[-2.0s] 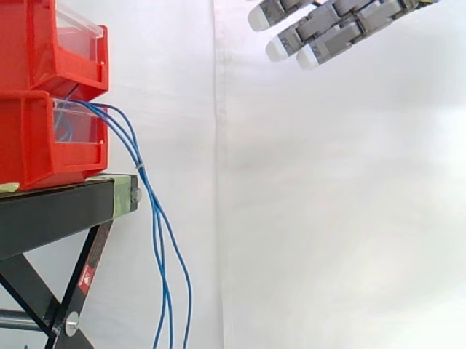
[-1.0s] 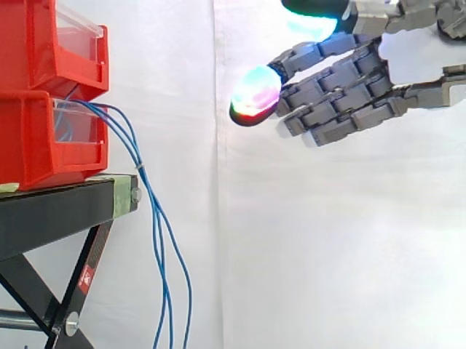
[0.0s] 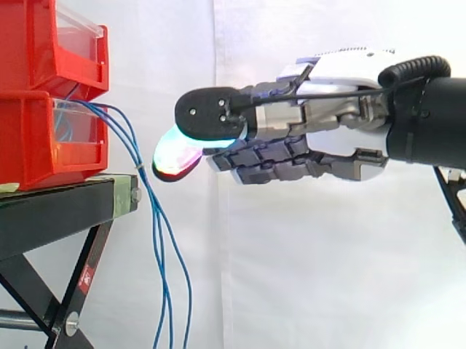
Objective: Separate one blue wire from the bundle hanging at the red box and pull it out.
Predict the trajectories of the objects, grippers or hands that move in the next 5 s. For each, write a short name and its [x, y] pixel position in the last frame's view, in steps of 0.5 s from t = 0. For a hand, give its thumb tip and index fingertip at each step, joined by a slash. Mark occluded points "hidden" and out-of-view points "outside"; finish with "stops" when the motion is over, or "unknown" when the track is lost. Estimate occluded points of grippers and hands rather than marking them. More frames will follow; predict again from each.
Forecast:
five-fingered robot hand: [184, 131]/[165, 161] [162, 151]/[146, 178] [157, 136]/[151, 161] [153, 157]/[144, 187] [148, 179]/[137, 212] [145, 172]/[122, 212] [142, 153]/[109, 198] [132, 143]/[103, 188] [122, 140]/[98, 181] [121, 144]/[96, 181] [123, 144]/[96, 180]

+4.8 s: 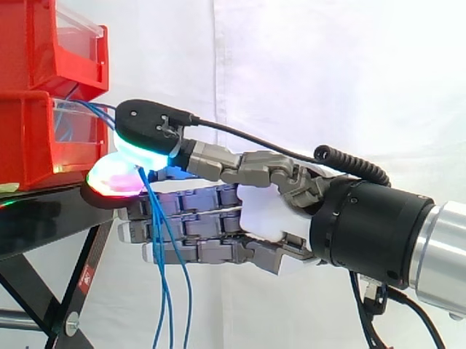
single blue wire: [160, 225] [160, 225] [160, 225] [168, 224] [180, 222] [182, 222] [196, 218] [217, 211] [237, 205] [251, 201] [265, 198]
tied pair of blue wires: [163, 231] [164, 231] [165, 231] [173, 229] [185, 227] [188, 227] [202, 224] [223, 219] [243, 215] [255, 211] [268, 207]
five-fingered robot hand: [122, 144]/[97, 180] [123, 144]/[96, 179] [124, 144]/[95, 178] [129, 141]/[99, 170] [137, 137]/[107, 163] [142, 140]/[113, 166] [150, 135]/[121, 157] [159, 121]/[130, 143] [167, 109]/[138, 133] [170, 109]/[142, 134] [173, 108]/[146, 136]

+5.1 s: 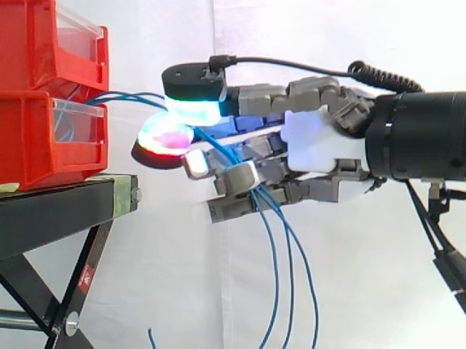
single blue wire: [268, 197] [301, 173] [323, 155] [326, 148] [325, 147] [322, 150] [321, 151] [320, 151] [317, 151] stops
tied pair of blue wires: [270, 207] [302, 185] [325, 171] [329, 166] [328, 164] [328, 166] [329, 167] [330, 168] [331, 171] [332, 173] [333, 175]
five-fingered robot hand: [173, 108]/[146, 136] [197, 83]/[174, 111] [213, 72]/[195, 100] [213, 76]/[198, 104] [211, 74]/[197, 101] [211, 72]/[198, 102] [211, 73]/[199, 101] [212, 72]/[199, 98] [214, 72]/[198, 95] [214, 74]/[197, 93] [217, 85]/[197, 92]

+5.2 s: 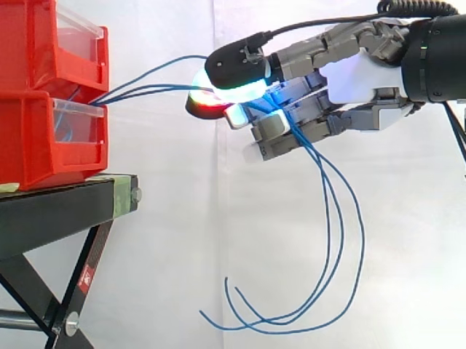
tied pair of blue wires: [333, 175] [333, 175] [332, 174] [331, 174] [330, 175] [329, 176] [329, 176] [329, 176] [317, 181] [295, 190] [205, 227]
five-fingered robot hand: [220, 94]/[197, 92] [216, 67]/[197, 91] [216, 72]/[197, 91] [216, 77]/[197, 91] [215, 73]/[196, 91] [215, 63]/[195, 90] [214, 50]/[195, 90] [216, 56]/[194, 89] stops

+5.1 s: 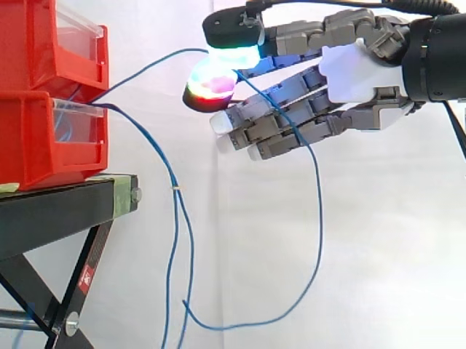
single blue wire: [309, 148] [314, 170] [334, 216] [347, 246] [348, 253] [345, 247] stops
tied pair of blue wires: [183, 236] [209, 228] [195, 226] [200, 223] [197, 222] [197, 222] [196, 222] [197, 222] [199, 222] [195, 222] [195, 222]
five-fingered robot hand: [216, 57]/[194, 84] [222, 81]/[203, 108] [249, 144]/[231, 172] [287, 204]/[268, 232] [301, 220]/[279, 249] [292, 205]/[267, 235] stops

